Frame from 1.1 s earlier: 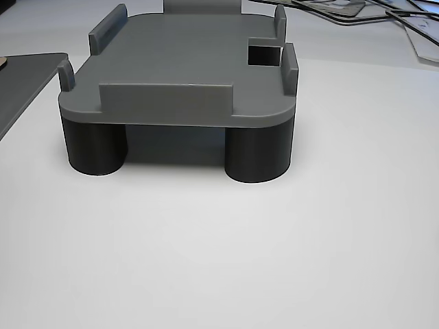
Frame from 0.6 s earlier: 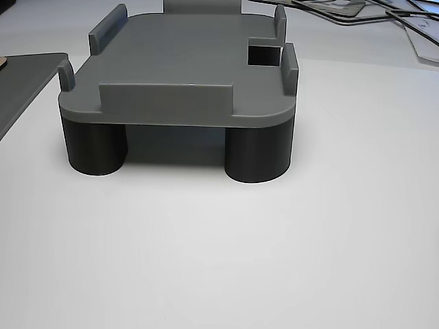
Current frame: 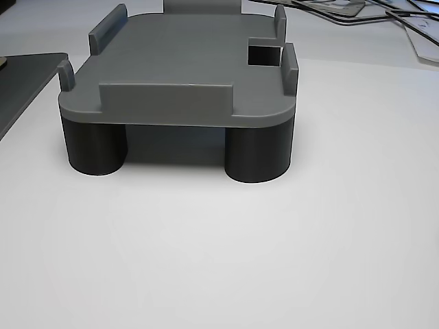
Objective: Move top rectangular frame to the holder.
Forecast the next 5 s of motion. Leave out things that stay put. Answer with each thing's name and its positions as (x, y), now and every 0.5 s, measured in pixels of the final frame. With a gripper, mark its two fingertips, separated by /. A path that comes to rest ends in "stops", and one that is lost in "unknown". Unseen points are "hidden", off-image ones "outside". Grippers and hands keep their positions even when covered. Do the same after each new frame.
black rectangular frame with beige tape: (2, 62) (2, 62) (2, 62) (2, 62) (2, 62) (2, 62) hidden hidden hidden (99, 3) (126, 12)

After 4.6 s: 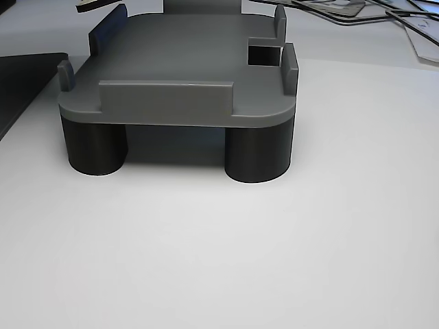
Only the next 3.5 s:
black rectangular frame with beige tape: (99, 3) (133, 14) (166, 26) (186, 40) (185, 53) stops
black robot gripper: outside outside outside (70, 58)/(102, 54) (49, 56)/(110, 51) outside outside outside

